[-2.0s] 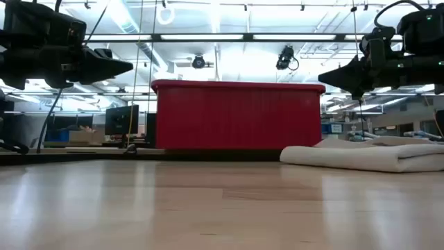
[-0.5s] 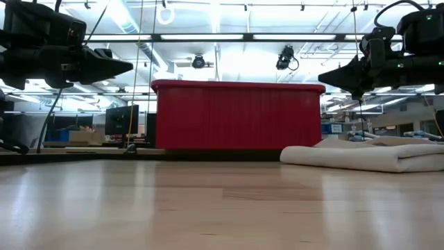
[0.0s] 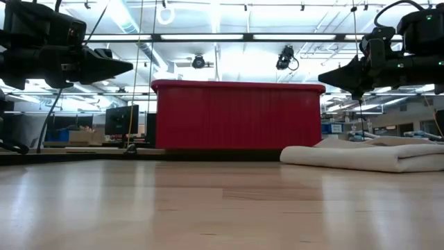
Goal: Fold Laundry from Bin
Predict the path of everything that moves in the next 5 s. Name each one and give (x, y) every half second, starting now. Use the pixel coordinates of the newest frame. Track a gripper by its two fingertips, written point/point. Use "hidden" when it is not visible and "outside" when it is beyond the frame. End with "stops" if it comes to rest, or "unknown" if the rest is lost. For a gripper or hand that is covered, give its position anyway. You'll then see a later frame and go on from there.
robot's left gripper: (132, 66)/(132, 66) (132, 66)/(132, 66) (132, 65)/(132, 65) (132, 53)/(132, 53) (132, 53)/(132, 52) (131, 15)/(130, 14) (189, 47)/(190, 47) (213, 66)/(213, 66) (220, 76)/(227, 73) (220, 90)/(232, 85) (221, 101)/(231, 99)
robot's right gripper: (318, 78)/(318, 79) (318, 78)/(318, 79) (318, 78)/(318, 79) (318, 78)/(318, 79) (318, 75)/(318, 75) (320, 58)/(319, 59) (297, 55)/(297, 55) (276, 62)/(277, 63) (272, 73)/(275, 78) (275, 82)/(277, 86) (273, 80)/(276, 84)

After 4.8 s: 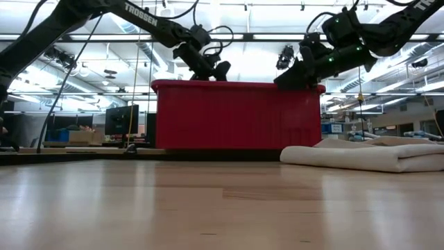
gray Reebok T-shirt: hidden hidden hidden (228, 84) (225, 46) (223, 42) (224, 52) (230, 78) (226, 106) (185, 137) (160, 141)
robot's left gripper: (217, 94)/(229, 91) (229, 91)/(232, 91) (224, 77)/(224, 77) (222, 56)/(222, 56) outside outside outside outside (214, 29)/(214, 28) (192, 80)/(185, 70) (165, 83)/(149, 75)
robot's right gripper: (274, 81)/(277, 86) (273, 80)/(276, 84) (273, 78)/(277, 82) (273, 78)/(277, 81) (277, 52)/(279, 57) (278, 45)/(280, 50) (287, 21)/(284, 30) (298, 10)/(292, 23) (303, 35)/(297, 46) (307, 49)/(299, 60) (281, 81)/(277, 88)

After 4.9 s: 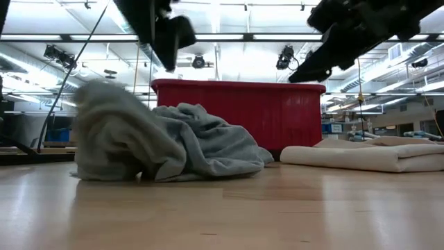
gray Reebok T-shirt: (161, 141) (156, 140) (151, 139) (156, 135) (208, 132) (276, 155) (271, 161) (266, 162) (227, 130) (166, 75) (175, 102)
robot's left gripper: (168, 72)/(147, 50) (152, 108)/(141, 110) (163, 100)/(159, 104) (180, 57)/(178, 58) (165, 24)/(163, 19) (178, 64)/(176, 61) (218, 128)/(219, 125) (242, 167)/(241, 165) (216, 32)/(216, 31) outside outside
robot's right gripper: (294, 74)/(287, 83) (248, 98)/(243, 101) (196, 134)/(196, 130) (192, 87)/(192, 87) (298, 4)/(298, 4) outside (363, 92)/(362, 94) (358, 128)/(357, 127) (350, 106)/(349, 109) (317, 88)/(317, 91) (301, 82)/(303, 85)

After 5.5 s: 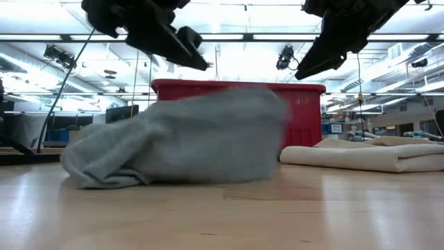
gray Reebok T-shirt: (187, 142) (189, 143) (189, 143) (189, 142) (176, 120) (163, 93) (191, 78) (180, 75) (186, 82) (195, 89) (184, 92)
robot's left gripper: (205, 66)/(187, 57) (163, 94)/(141, 86) (151, 118)/(135, 108) (171, 128)/(163, 122) outside outside outside outside outside outside outside
robot's right gripper: (299, 72)/(297, 79) (250, 84)/(249, 89) (260, 94)/(259, 94) (272, 102)/(270, 101) (261, 45)/(259, 49) outside/(216, 18) outside outside outside/(218, 3) outside (232, 32)/(226, 43)

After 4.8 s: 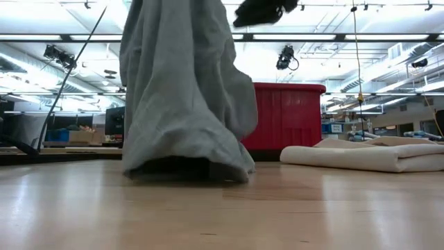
gray Reebok T-shirt: (185, 92) (184, 93) (193, 88) (220, 87) (277, 112) (308, 126) (309, 128) (288, 121) (259, 99) (265, 91) (268, 119)
robot's left gripper: outside outside outside outside (195, 25)/(192, 23) (156, 76)/(144, 68) (147, 134)/(136, 147) (127, 77)/(126, 76) outside outside (103, 81)/(92, 71)
robot's right gripper: (236, 19)/(234, 29) (223, 54)/(214, 63) (262, 27)/(262, 27) outside (360, 40)/(360, 40) (368, 49)/(368, 49) (360, 47)/(360, 47) (378, 44)/(378, 44) (419, 18)/(417, 19) outside outside

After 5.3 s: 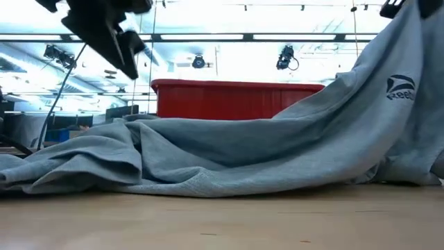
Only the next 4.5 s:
gray Reebok T-shirt: (271, 135) (272, 136) (272, 137) (272, 137) (272, 136) (272, 136) (257, 108) (236, 75) (188, 74) (170, 74)
robot's left gripper: (135, 77)/(121, 66) (133, 126)/(125, 127) (131, 129)/(131, 129) (128, 117)/(121, 118) (136, 129)/(130, 134) (133, 135)/(133, 135) (134, 2)/(134, 2) outside outside outside
robot's right gripper: (423, 18)/(422, 19) (401, 25)/(401, 26) (397, 25)/(396, 26) (395, 24)/(394, 25) (392, 22)/(391, 23) (391, 21)/(391, 22) outside/(386, 0) outside outside outside

